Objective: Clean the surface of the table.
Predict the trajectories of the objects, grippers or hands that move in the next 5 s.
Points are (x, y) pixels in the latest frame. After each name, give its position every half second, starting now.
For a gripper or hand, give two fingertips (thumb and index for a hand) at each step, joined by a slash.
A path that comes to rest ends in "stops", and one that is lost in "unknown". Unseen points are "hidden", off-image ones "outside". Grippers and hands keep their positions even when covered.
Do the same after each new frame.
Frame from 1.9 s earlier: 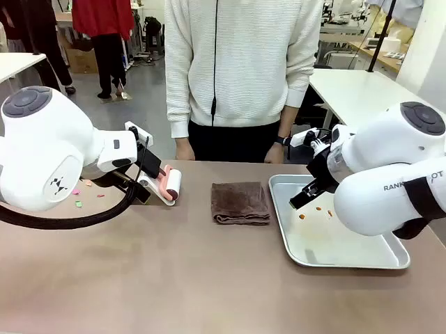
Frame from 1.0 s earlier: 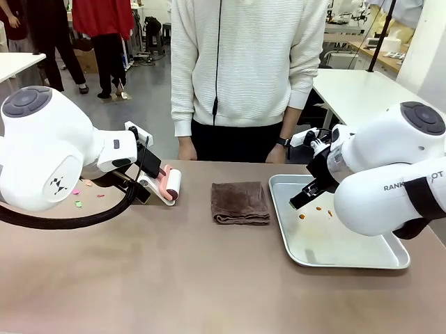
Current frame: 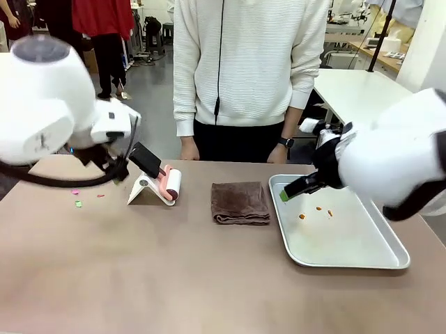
robot's left gripper: (118, 181)/(89, 163) (119, 172)/(86, 155) (117, 174)/(85, 157) (119, 175)/(88, 159) (113, 154)/(93, 158) (53, 101)/(42, 141) (28, 89)/(31, 131) (66, 107)/(63, 141) (62, 104)/(60, 138) stops
robot's right gripper: (307, 191)/(282, 195) (305, 192)/(282, 192) (306, 192)/(281, 193) (306, 192)/(281, 193) (311, 180)/(290, 172) (330, 131)/(336, 105) (380, 202)/(397, 181) (425, 234)/(445, 215) (420, 235)/(439, 216) stops

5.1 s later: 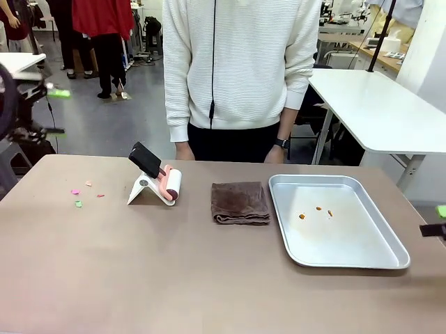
robot's left gripper: (68, 98)/(65, 132) (130, 46)/(121, 84) (153, 71)/(137, 99) (140, 125)/(125, 137) (143, 125)/(127, 137) (143, 143)/(121, 149) (139, 156)/(114, 162) (140, 153)/(115, 159) (140, 153)/(115, 159) (141, 149)/(116, 157) (144, 146)/(119, 158)
robot's right gripper: (420, 232)/(437, 212) (395, 155)/(396, 127) (338, 148)/(322, 125) (295, 155)/(272, 137) (295, 155)/(272, 136) (266, 160)/(240, 139) (260, 182)/(233, 164) (258, 183)/(230, 165) (258, 183)/(230, 165) (258, 181)/(230, 163) (253, 179)/(227, 163)

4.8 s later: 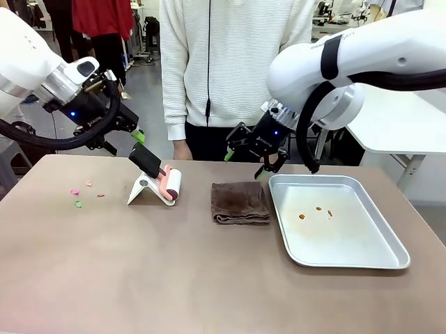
pink lint roller with black handle: (157, 173) (157, 173) (157, 173) (157, 173) (157, 173) (157, 173) (157, 173) (158, 172) (159, 170) (167, 141) (149, 128)
brown towel: (240, 203) (240, 203) (240, 203) (240, 203) (240, 203) (240, 203) (240, 203) (240, 203) (240, 202) (240, 195) (262, 186)
robot's left gripper: (143, 142)/(118, 154) (147, 149)/(123, 162) (152, 152)/(130, 166) (155, 152)/(132, 166) (154, 153)/(132, 167) (152, 160)/(141, 167) (148, 162)/(146, 164) (150, 161)/(145, 164) (150, 159)/(145, 162) (155, 133)/(150, 137) (137, 109)/(135, 115)
robot's right gripper: (254, 178)/(227, 160) (255, 186)/(228, 173) (264, 195)/(237, 187) (263, 200)/(236, 194) (266, 200)/(238, 195) (264, 203)/(242, 201) (254, 205)/(247, 204) (248, 204)/(244, 204) (248, 203)/(246, 203) (250, 190)/(248, 189) (244, 160)/(243, 157)

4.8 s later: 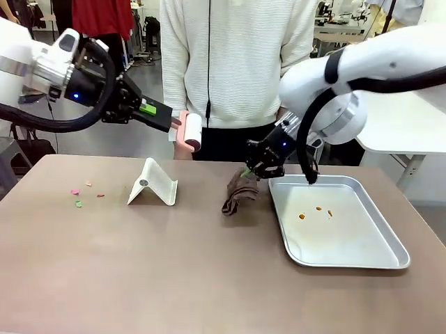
pink lint roller with black handle: (171, 123) (115, 135) (59, 148) (3, 160) (2, 161) (2, 161) (2, 161) (3, 164) (5, 167) (19, 174) (33, 188)
brown towel: (240, 190) (295, 181) (350, 172) (404, 164) stops
hand on the left: (191, 166)/(185, 175) (192, 167)/(186, 175) (192, 168)/(187, 176) (193, 168)/(187, 177) (192, 168)/(186, 176) (191, 162)/(184, 170) (162, 141)/(141, 146) (140, 131)/(111, 136) (136, 134)/(107, 142) stops
robot's left gripper: (154, 112)/(151, 117) (84, 112)/(83, 119) outside outside outside outside outside outside outside outside (10, 183)/(8, 189)
robot's right gripper: (243, 177)/(242, 176) (271, 152)/(270, 149) (368, 153)/(368, 149) (415, 156)/(416, 152) stops

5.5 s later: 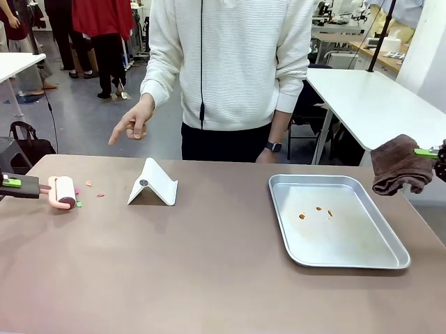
pink lint roller with black handle: (40, 190) (58, 186) (75, 181) (69, 173) (26, 162) (4, 206) stops
brown towel: (401, 165) (401, 165) (401, 165) (401, 165) (401, 165) (401, 165) (401, 165) (401, 165) (398, 165) (381, 169) (368, 188)
pink paper scrap: (75, 191) hidden (97, 175) (93, 167) (45, 148) (2, 188) stops
green paper scrap: (78, 204) hidden (94, 187) (88, 178) (51, 153) hidden hidden hidden hidden hidden hidden
hand on the left: (137, 136)/(109, 144) (171, 155)/(168, 161) (167, 170)/(161, 178) (163, 175)/(158, 183) (164, 172)/(158, 180) (175, 169)/(169, 178) (187, 170)/(182, 179) (190, 170)/(185, 178) stops
hand on the right: (256, 168)/(260, 177) (246, 168)/(250, 176) (247, 169)/(251, 177) (251, 174)/(255, 182) (250, 169)/(254, 177) (251, 167)/(256, 176) (267, 167)/(272, 175) stops
robot's left gripper: (19, 185)/(17, 191) (38, 181)/(36, 187) (63, 175)/(60, 180) (56, 168)/(53, 174) outside outside outside stops
robot's right gripper: (413, 157)/(414, 154) (413, 157)/(414, 154) (413, 157)/(414, 154) (413, 157)/(414, 154) (413, 157)/(414, 154) (413, 157)/(414, 154) (413, 157)/(414, 154) (413, 157)/(414, 154) (413, 157)/(414, 154) (381, 162)/(381, 159) (372, 182)/(370, 181)

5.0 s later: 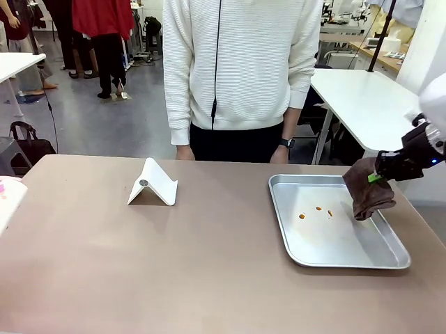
brown towel: (368, 188) (342, 205) (322, 211) (301, 216) (311, 214) (343, 209) (350, 209) (318, 183) (367, 171) (417, 159) (408, 161)
robot's right gripper: (372, 182)/(370, 181) (338, 203)/(335, 202) (315, 213)/(313, 212) (292, 221)/(290, 220) (302, 218)/(300, 217) (336, 212)/(334, 211) (341, 211)/(339, 210) (328, 178)/(327, 176) (370, 150)/(371, 146) (432, 146)/(434, 142) (420, 149)/(421, 145)

